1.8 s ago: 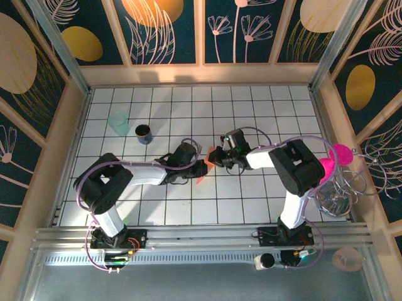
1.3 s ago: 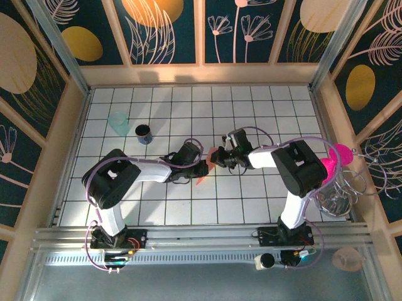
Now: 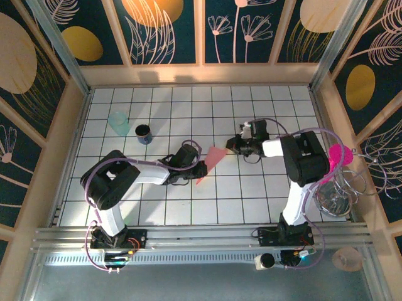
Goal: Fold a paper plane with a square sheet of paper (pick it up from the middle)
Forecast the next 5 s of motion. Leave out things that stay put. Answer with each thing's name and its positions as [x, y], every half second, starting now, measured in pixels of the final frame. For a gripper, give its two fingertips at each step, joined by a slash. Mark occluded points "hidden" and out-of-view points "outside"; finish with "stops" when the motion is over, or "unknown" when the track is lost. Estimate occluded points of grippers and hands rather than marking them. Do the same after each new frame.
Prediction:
pink paper plane: [211, 161] [211, 161] [211, 161] [211, 161] [211, 161] [211, 162] [211, 164] [204, 163] [193, 160] [195, 164] [197, 164]
robot's left gripper: [205, 171]/[205, 171] [205, 169]/[206, 169] [179, 154]/[194, 151] [163, 161]/[182, 158] [164, 163]/[183, 160] [165, 164]/[183, 161] [165, 164]/[183, 161] [160, 158]/[178, 152] [160, 156]/[175, 149] [173, 163]/[181, 158] [186, 163]/[190, 160]
robot's right gripper: [225, 146]/[225, 146] [234, 137]/[234, 137] [215, 145]/[224, 148] [204, 157]/[216, 160] [210, 158]/[220, 161] [215, 160]/[220, 162] [218, 161]/[218, 161] [209, 142]/[209, 142] [196, 152]/[196, 152] [203, 159]/[203, 159] [204, 159]/[204, 159]

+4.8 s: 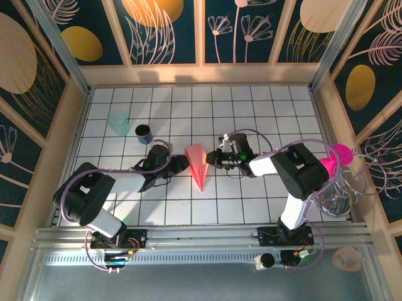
pink paper plane: [197, 164] [198, 164] [199, 156] [201, 160] [200, 162] [200, 162] [200, 163] [200, 163] [200, 164] [203, 161] [204, 163]
robot's left gripper: [182, 165]/[188, 161] [188, 162]/[188, 162] [182, 154]/[183, 154] [183, 162]/[183, 161] [187, 161]/[187, 161] [187, 161]/[187, 160] [188, 160]/[188, 160] [188, 160]/[188, 160] [187, 161]/[188, 160] [174, 158]/[185, 153] [164, 160]/[181, 152]
robot's right gripper: [204, 159]/[204, 159] [204, 159]/[204, 159] [215, 151]/[215, 151] [216, 157]/[216, 157] [212, 150]/[218, 152] [199, 166]/[207, 166] [193, 168]/[203, 168] [197, 169]/[205, 169] [199, 170]/[204, 170] [204, 165]/[206, 165] [205, 168]/[208, 168]

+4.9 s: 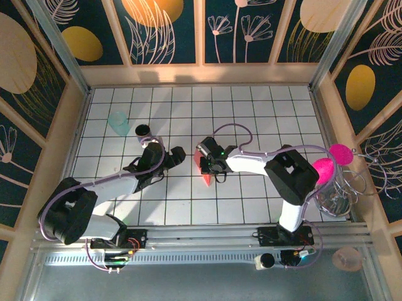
pink paper plane: [203, 163] [204, 162] [217, 132] [220, 126] [221, 125] stops
robot's left gripper: [166, 159]/[181, 152] [162, 161]/[179, 153] [160, 162]/[178, 154] [160, 160]/[179, 152] [161, 161]/[179, 154] [161, 161]/[179, 154] [160, 155]/[179, 148] [143, 135]/[164, 127] [106, 147]/[129, 138] [102, 146]/[124, 138] [103, 140]/[126, 135]
robot's right gripper: [205, 168]/[208, 168] [206, 167]/[207, 167] [218, 139]/[219, 139] [222, 131]/[223, 131] [221, 133]/[225, 133] [221, 131]/[226, 131] [219, 129]/[227, 129] [235, 105]/[251, 108] [274, 132]/[295, 142] [279, 134]/[301, 142] [276, 137]/[298, 143]

